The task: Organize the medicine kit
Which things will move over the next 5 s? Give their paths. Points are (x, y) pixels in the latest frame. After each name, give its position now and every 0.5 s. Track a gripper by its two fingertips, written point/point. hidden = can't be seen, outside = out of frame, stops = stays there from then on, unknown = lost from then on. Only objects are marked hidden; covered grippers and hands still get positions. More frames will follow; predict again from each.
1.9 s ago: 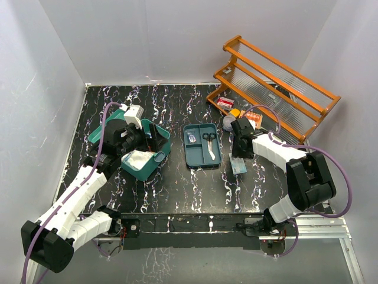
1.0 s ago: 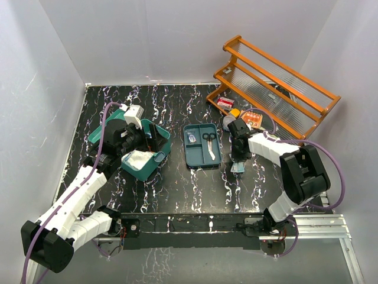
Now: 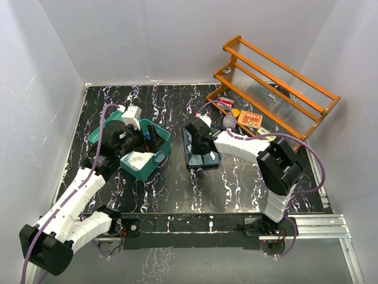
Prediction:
robot's left gripper: (147, 137)/(165, 140) (147, 138)/(165, 140) (147, 138)/(165, 140) (147, 138)/(165, 140) (138, 140)/(158, 140) (143, 145)/(162, 145) (144, 145)/(163, 145) (145, 146)/(163, 146) (145, 146)/(163, 145) (146, 147)/(164, 147) (149, 150)/(167, 150)
robot's right gripper: (195, 152)/(196, 152) (194, 154)/(198, 154) (194, 153)/(198, 153) (193, 153)/(198, 153) (196, 142)/(202, 142) (205, 148)/(207, 148) (204, 148)/(207, 148) (203, 148)/(207, 148) (201, 146)/(203, 146) stops

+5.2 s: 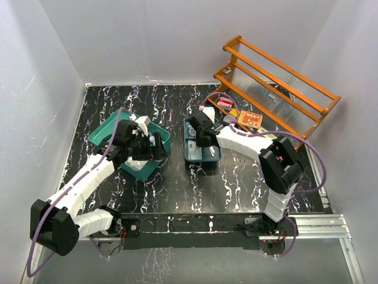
teal medicine box with hinged lid: (137, 147) (137, 149) (141, 151) (150, 154) (152, 154) (152, 154) (157, 154) (161, 153) stops
blue divided tray: (202, 140) (207, 133) (216, 131) (218, 132) (206, 131) (181, 135) (175, 137) (172, 138) (170, 142) stops
light blue flat packet: (195, 150) (199, 145) (208, 144) (209, 144) (198, 144) (174, 149) (169, 151) (167, 151) (167, 156) stops
black-handled scissors: (210, 140) (216, 134) (225, 133) (227, 133) (216, 131) (191, 134) (186, 136) (183, 137) (181, 141) stops
small clear bag: (192, 130) (196, 124) (205, 121) (207, 121) (196, 121) (170, 126) hidden hidden (159, 137) stops
white gauze pack: (139, 159) (146, 161) (154, 161) (165, 160) (168, 159) (168, 159) hidden hidden hidden hidden hidden
robot's left gripper: (150, 156)/(168, 155) (160, 157)/(174, 155) (166, 151)/(179, 148) (179, 146)/(191, 143) (155, 133)/(172, 131) (130, 151)/(144, 144) (144, 153)/(148, 150) (144, 152)/(150, 149) (132, 148)/(139, 145) stops
robot's right gripper: (202, 143)/(203, 143) (207, 138)/(208, 138) (216, 135)/(217, 135) (218, 135)/(219, 135) (210, 134)/(211, 134) (178, 139)/(180, 139) (175, 141)/(177, 140) (173, 140)/(174, 140) (172, 146)/(173, 145) stops

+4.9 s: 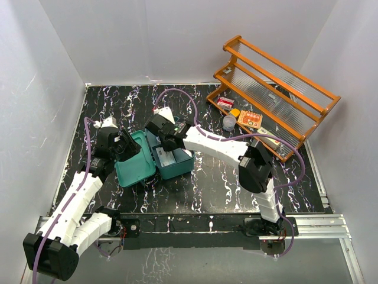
teal medicine box with hinged lid: (161, 152) (160, 151) (160, 151) (161, 151) (164, 147) (167, 143) (171, 140) (179, 138) (182, 140) (182, 140) (178, 141)
blue divided tray: (169, 143) (169, 144) (169, 144) (170, 143) (174, 140) (178, 138) (181, 137) (181, 137) hidden hidden hidden
light blue flat packet: (166, 156) (165, 156) (165, 156) (166, 155) (169, 152) (172, 149) (175, 148) (175, 148) hidden hidden hidden
black-handled scissors: (181, 141) (180, 143) (180, 143) (181, 142) (184, 140) (188, 138) (191, 137) (191, 137) hidden hidden hidden
small clear bag: (159, 137) (159, 137) (159, 137) (160, 137) (163, 134) (168, 130) (172, 129) hidden hidden hidden hidden
robot's left gripper: (132, 149)/(139, 146) (130, 151)/(139, 146) (109, 151)/(128, 139) (113, 167)/(125, 151) (122, 161)/(132, 147) (121, 143)/(132, 131) (136, 131)/(140, 119) (165, 123)/(171, 113) (165, 118)/(175, 108) (149, 136)/(163, 127) (154, 143)/(166, 135)
robot's right gripper: (171, 146)/(172, 145) (170, 146)/(172, 145) (163, 136)/(173, 133) (168, 135)/(180, 133) (173, 133)/(186, 130) (199, 124)/(212, 125) (202, 128)/(213, 130) (209, 124)/(221, 127) (212, 121)/(224, 124) (204, 126)/(216, 128) (193, 138)/(200, 139)

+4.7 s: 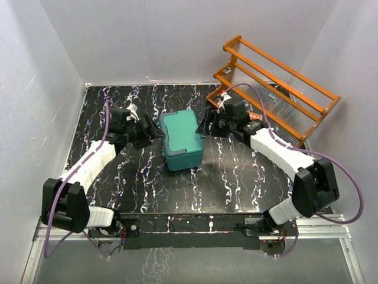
teal medicine box with hinged lid: (182, 140) (174, 142) (171, 143) stops
robot's right gripper: (196, 131)/(208, 133) (192, 139)/(196, 140) (183, 146)/(195, 150) (190, 132)/(205, 137) (189, 138)/(200, 145) (189, 134)/(198, 143) (192, 134)/(201, 144) (187, 136)/(193, 145) (186, 136)/(194, 144) (181, 139)/(192, 143) (182, 137)/(192, 141)

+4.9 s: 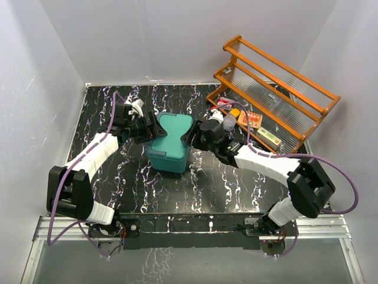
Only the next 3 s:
robot's left gripper: (153, 139)/(166, 134) (153, 139)/(166, 134) (152, 139)/(166, 134) (151, 139)/(165, 133) (132, 132)/(152, 126) (108, 135)/(131, 132) (93, 139)/(118, 138)
robot's right gripper: (182, 138)/(192, 141) (183, 137)/(192, 139) (178, 136)/(190, 139) (178, 134)/(189, 138) (192, 126)/(211, 127) (241, 128)/(267, 131) (257, 131)/(284, 134)

